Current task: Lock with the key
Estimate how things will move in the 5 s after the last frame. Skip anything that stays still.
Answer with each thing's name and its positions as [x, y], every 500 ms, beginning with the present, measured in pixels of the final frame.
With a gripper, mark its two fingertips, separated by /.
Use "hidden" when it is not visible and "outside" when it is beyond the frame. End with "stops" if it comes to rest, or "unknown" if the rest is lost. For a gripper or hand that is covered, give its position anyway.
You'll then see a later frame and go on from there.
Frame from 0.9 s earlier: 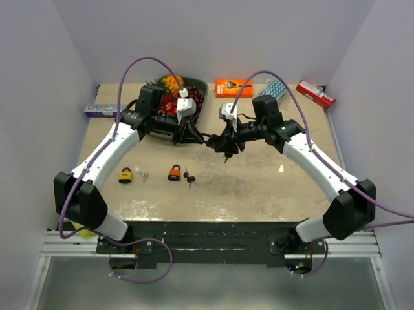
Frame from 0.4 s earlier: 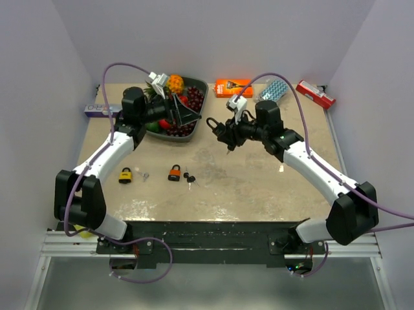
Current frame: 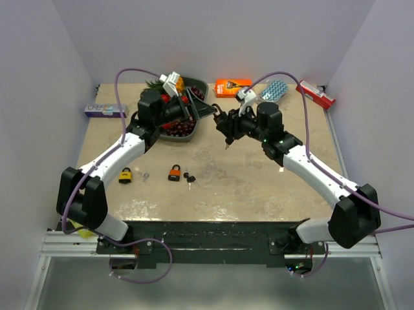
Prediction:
black padlock: [221, 117] [217, 119] [215, 119] [213, 117] [211, 116] [206, 119] [204, 120] [204, 119] [205, 113] [214, 145] [217, 166]
bunch of black-headed keys: [228, 139] [222, 138] [221, 136] [217, 139] [216, 140] [212, 138] [212, 138] [214, 140] [223, 151] [234, 161] [237, 166]
robot's left gripper: [206, 113]/[216, 109] [212, 117]/[221, 112] [211, 119]/[220, 113] [212, 121]/[221, 114] [212, 120]/[219, 115] [204, 119]/[211, 113] [203, 121]/[210, 116] [203, 121]/[210, 115] [199, 105]/[207, 100] [212, 153]/[224, 152] [212, 168]/[224, 168]
robot's right gripper: [218, 126]/[223, 123] [211, 127]/[216, 124] [211, 127]/[217, 124] [210, 126]/[216, 124] [209, 125]/[215, 122] [210, 124]/[221, 117] [210, 131]/[218, 125] [212, 131]/[213, 130] [224, 148]/[224, 148] [239, 154]/[240, 154] [240, 164]/[240, 164]

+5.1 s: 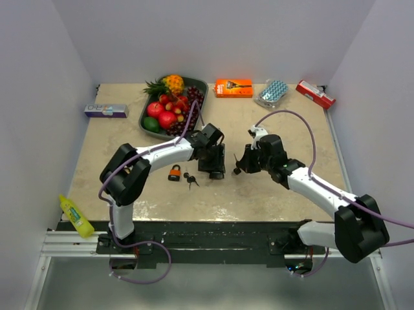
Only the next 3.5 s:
bunch of black-headed keys: [237, 167] [236, 171] [234, 173] [234, 173] [237, 173] [241, 174] stops
robot's left gripper: [212, 172]/[224, 171] [212, 176]/[224, 176] [212, 177]/[224, 176] [211, 175]/[230, 174] [207, 166]/[227, 165] [206, 152]/[227, 152] [176, 116]/[196, 116] [144, 115]/[165, 120]
robot's right gripper: [239, 164]/[239, 164] [237, 170]/[237, 170] [238, 172]/[238, 172] [238, 173]/[238, 173] [242, 171]/[242, 171] [245, 173]/[246, 173] [238, 164]/[258, 160] [242, 135]/[262, 129]

